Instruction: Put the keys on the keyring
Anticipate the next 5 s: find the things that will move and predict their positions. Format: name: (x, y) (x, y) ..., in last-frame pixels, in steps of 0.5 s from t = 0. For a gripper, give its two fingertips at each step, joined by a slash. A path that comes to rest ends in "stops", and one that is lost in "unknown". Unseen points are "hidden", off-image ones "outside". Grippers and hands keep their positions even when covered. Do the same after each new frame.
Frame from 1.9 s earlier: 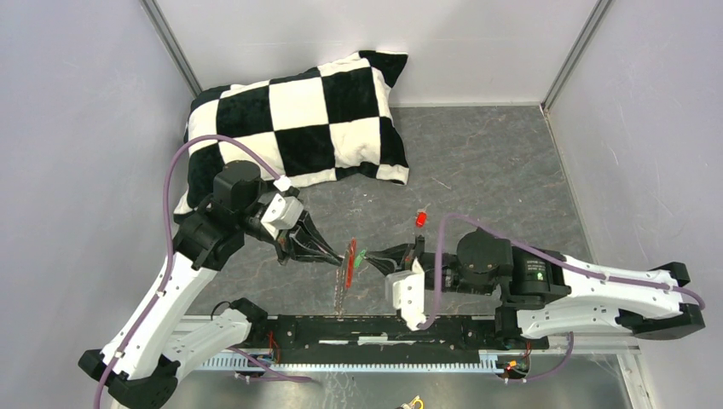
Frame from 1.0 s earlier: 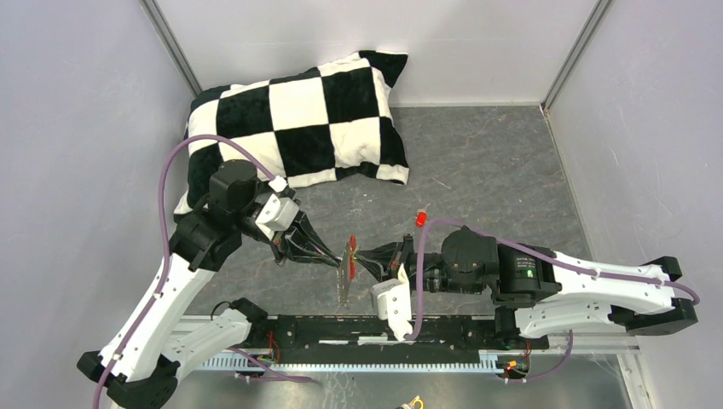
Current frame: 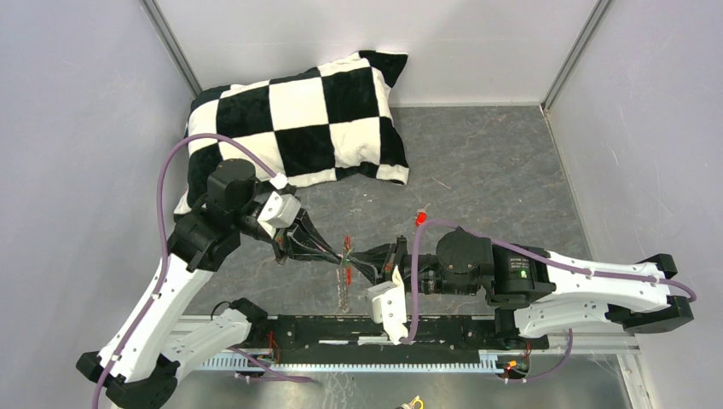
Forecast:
metal keyring holder with red handle: (345, 271) (345, 270) (349, 267) (344, 271) (343, 277) (348, 282) (339, 284) (342, 285) (340, 281) (337, 277) (340, 275)
robot's right gripper: (347, 258)/(347, 258) (347, 256)/(347, 256) (344, 253)/(344, 253) (343, 255)/(343, 255) (338, 257)/(338, 257) (335, 265)/(335, 265) (331, 264)/(331, 264) (325, 259)/(325, 259) (319, 254)/(318, 250) (319, 251)/(316, 238) (323, 250)/(318, 234)

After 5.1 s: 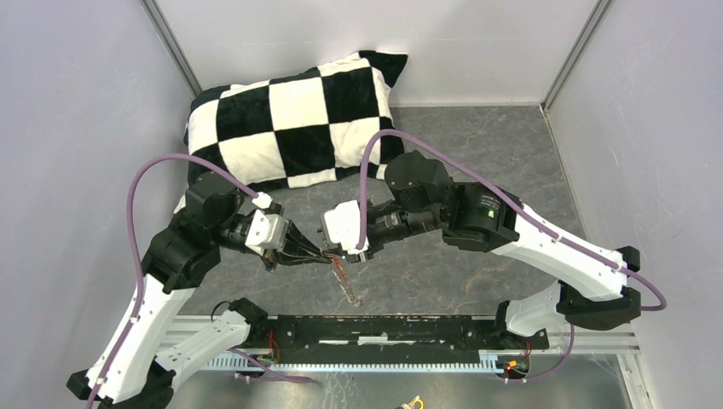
metal keyring holder with red handle: (341, 275) (339, 275) (338, 275) (339, 268) (340, 263) (340, 264) (342, 255) (342, 253) (345, 260) (337, 268) (334, 267)
key with green tag: hidden hidden (325, 243) (328, 234) (331, 227) (328, 228) (330, 221) (328, 221) (324, 232) (319, 238) (320, 246)
robot's left gripper: (332, 260)/(332, 260) (332, 260)/(332, 260) (332, 261)/(332, 261) (334, 255)/(334, 255) (334, 246)/(334, 246) (335, 244)/(335, 244) (334, 240)/(334, 242) (317, 235)/(318, 246) (326, 215)/(326, 253) (322, 252)/(322, 252) (319, 251)/(319, 251)
robot's right gripper: (323, 251)/(318, 233) (319, 251)/(313, 230) (321, 243)/(314, 216) (348, 243)/(344, 220) (333, 251)/(331, 238) (331, 245)/(330, 238) (328, 232)/(328, 232) (337, 224)/(337, 224) (329, 241)/(329, 241) stops

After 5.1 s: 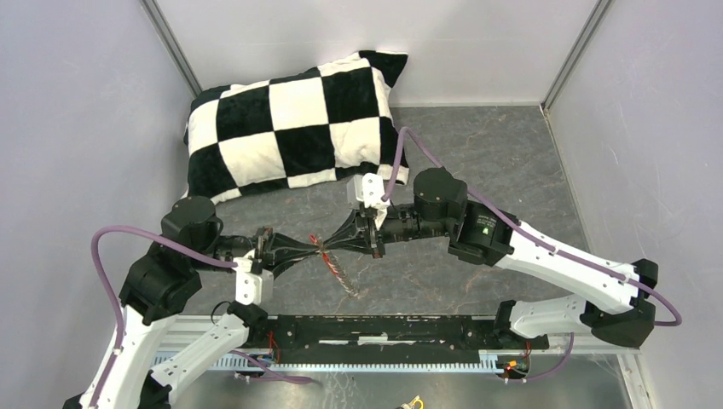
metal keyring holder with red handle: (333, 267) (331, 246) (341, 249) (340, 238) (334, 248) (330, 256) (331, 258) (331, 257) (332, 256) (335, 246) (330, 255)
key with green tag: (321, 247) (323, 241) (330, 233) (334, 231) (330, 233) (328, 235) hidden hidden (323, 238) stops
robot's left gripper: (319, 251)/(319, 251) (320, 238)/(319, 259) (331, 226)/(332, 239) (334, 227)/(334, 233) (330, 233)/(330, 233) (329, 238)/(329, 238) (326, 238)/(326, 238) (325, 240)/(325, 240) (325, 240)/(325, 240) (324, 234)/(323, 247) (325, 223)/(326, 233)
robot's right gripper: (324, 241)/(324, 241) (328, 223)/(328, 223) (338, 221)/(338, 221) (334, 221)/(334, 221) (329, 227)/(331, 214) (330, 235)/(329, 218) (330, 241)/(329, 230) (324, 237)/(324, 233) (326, 234)/(326, 234) stops

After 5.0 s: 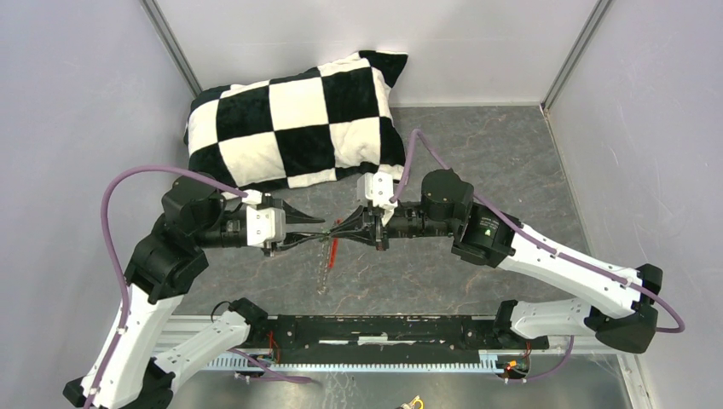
metal keyring holder with red handle: (330, 255) (337, 249) (334, 248) (332, 248) (330, 247) (332, 230) (334, 201) (334, 182) stops
key with green tag: (324, 238) (325, 238) (325, 239) (324, 239) (323, 239) (324, 219) (325, 193) (327, 178) stops
robot's left gripper: (325, 223)/(326, 233) (324, 233)/(323, 242) (323, 230)/(323, 240) (325, 227)/(326, 231) (327, 228)/(327, 228) (329, 217)/(329, 217) (330, 175)/(330, 175) (327, 162)/(327, 162) stops
robot's right gripper: (331, 230)/(331, 230) (329, 226)/(329, 226) (329, 227)/(329, 227) (328, 228)/(328, 228) (328, 227)/(328, 227) (343, 231)/(348, 206) (356, 259)/(363, 231) (347, 242)/(357, 219) (339, 228)/(349, 209) (339, 217)/(348, 204) (329, 222)/(334, 209)

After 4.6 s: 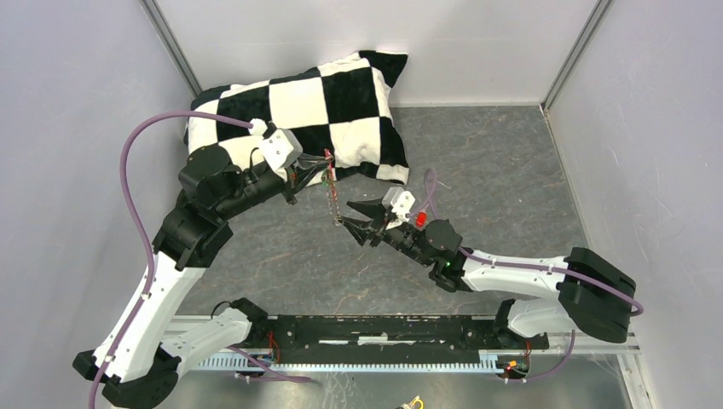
metal keyring holder with red handle: (332, 188) (332, 186) (332, 185) (343, 198) (358, 217) (371, 237) (362, 246) (352, 248) (342, 249) (343, 242) (342, 243)
key with green tag: (325, 179) (324, 180) (323, 180) (339, 200) (361, 226) (378, 255) (360, 287) (347, 287) (336, 286) (341, 279) (338, 280)
robot's left gripper: (328, 161)/(328, 161) (327, 164)/(327, 164) (326, 164)/(326, 164) (327, 165)/(327, 165) (318, 174)/(322, 179) (320, 218)/(325, 236) (345, 227)/(345, 234) (345, 240)/(345, 245) (341, 248)/(340, 258) (338, 257)/(336, 264) (340, 231)/(340, 242)
robot's right gripper: (338, 216)/(346, 203) (330, 223)/(334, 211) (327, 228)/(329, 218) (328, 222)/(328, 222) (344, 219)/(344, 219) (374, 225)/(374, 225) (359, 242)/(359, 242) (347, 244)/(347, 244) (346, 242)/(346, 242) stops

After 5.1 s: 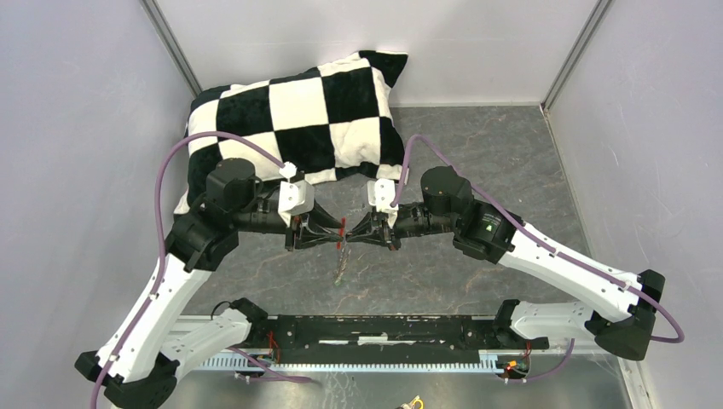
metal keyring holder with red handle: (341, 243) (339, 249) (341, 250) (338, 251) (342, 248) (344, 245) (341, 243) (340, 243) (340, 243) (340, 229) (341, 203)
key with green tag: (338, 280) (337, 281) (341, 285) (338, 283) (344, 276) (347, 265) (340, 251) (338, 247) (338, 247) (341, 240) (346, 227)
robot's left gripper: (342, 228)/(342, 238) (345, 230)/(345, 235) (344, 238)/(344, 238) (341, 239)/(341, 239) (341, 242)/(341, 242) (343, 236)/(343, 236) (313, 195)/(313, 195) (305, 185)/(315, 203) (305, 186)/(315, 204) stops
robot's right gripper: (346, 237)/(346, 237) (342, 238)/(342, 238) (342, 241)/(342, 241) (340, 240)/(340, 240) (346, 234)/(346, 228) (364, 237)/(370, 221) (345, 220)/(354, 207) (335, 218)/(344, 208) (335, 214)/(339, 210) (337, 214)/(337, 214) (338, 203)/(338, 203)

